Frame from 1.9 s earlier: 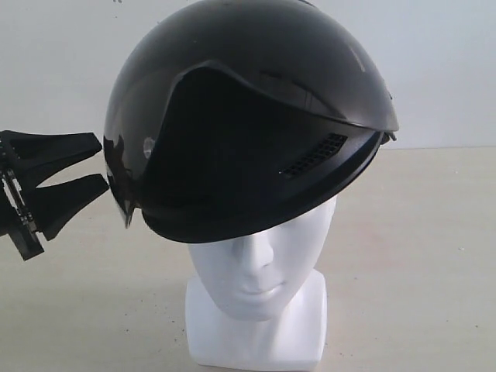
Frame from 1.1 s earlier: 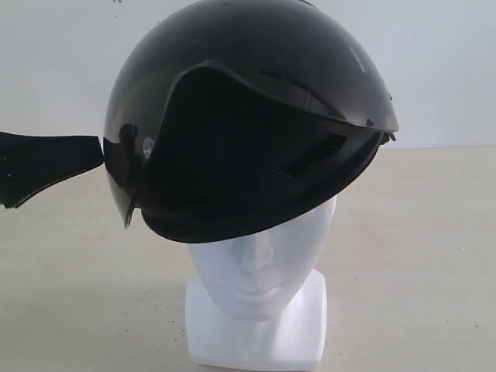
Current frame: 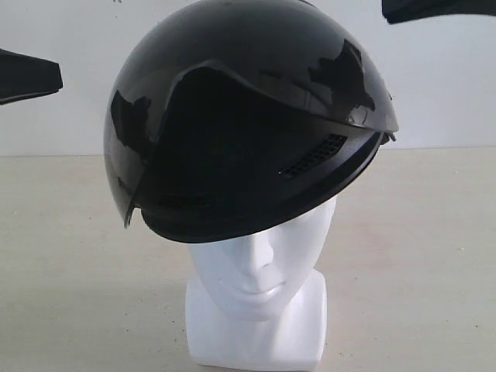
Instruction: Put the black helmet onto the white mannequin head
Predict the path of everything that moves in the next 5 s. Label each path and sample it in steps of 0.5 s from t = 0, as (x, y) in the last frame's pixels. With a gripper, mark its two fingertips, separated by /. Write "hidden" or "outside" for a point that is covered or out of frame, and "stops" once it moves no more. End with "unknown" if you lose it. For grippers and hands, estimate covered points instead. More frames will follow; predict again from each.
black helmet with tinted visor: (246, 120) (242, 119) (244, 119) (240, 118) (240, 115) (242, 110) (253, 108) (257, 109) (257, 109) (257, 115) (259, 121)
robot's left gripper: (3, 67)/(5, 65) (17, 71)/(18, 69) (18, 62)/(19, 60) (18, 65)/(20, 63) (16, 59)/(18, 57) (18, 58)/(19, 56) (20, 58)/(21, 56) outside outside (102, 8)/(102, 6) (104, 11)/(105, 8)
robot's right gripper: (391, 11)/(391, 11) (383, 75)/(383, 75) (387, 41)/(387, 41) (370, 64)/(370, 64) (375, 85)/(375, 85) (385, 102)/(385, 102) (390, 129)/(390, 129) (404, 35)/(404, 35) outside outside (329, 22)/(330, 22)

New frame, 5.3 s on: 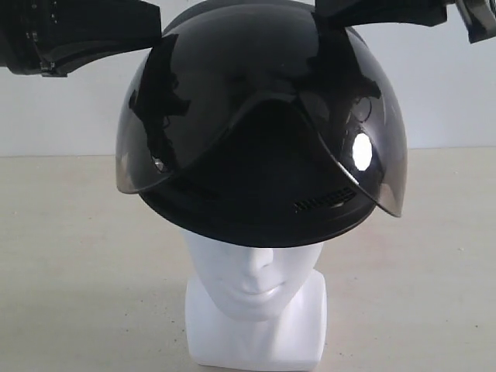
black helmet with tinted visor: (262, 126) (262, 135) (262, 148) (260, 151) (256, 151) (257, 156) (262, 159) (264, 158) (266, 157) (261, 159) (257, 160)
robot's left gripper: (108, 24)/(108, 21) (111, 40)/(111, 38) (116, 90)/(116, 87) (121, 146)/(120, 145) (111, 131)/(111, 130) (77, 93)/(77, 92) (70, 89)/(71, 88) (80, 101)/(81, 100) (81, 101)/(81, 100) (72, 86)/(73, 84) (63, 79)/(63, 77)
robot's right gripper: (319, 41)/(319, 41) (310, 47)/(310, 47) (304, 120)/(305, 120) (320, 223)/(320, 223) (350, 191)/(350, 191) (417, 112)/(417, 112) (423, 122)/(423, 122) (404, 117)/(404, 118) (401, 118)/(401, 118) (398, 119)/(398, 119) (438, 106)/(438, 106)

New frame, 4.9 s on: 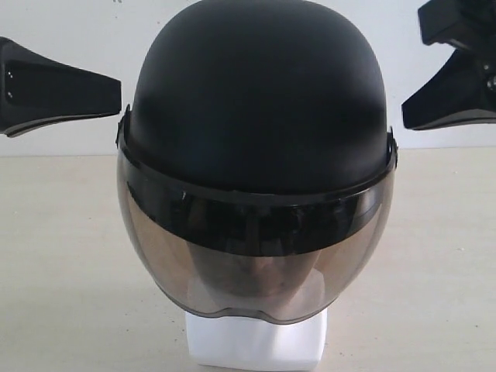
robot's left gripper: (66, 77)/(67, 76) (31, 51)/(31, 49) outside outside outside outside stops
robot's right gripper: (414, 114)/(414, 114) outside outside stops

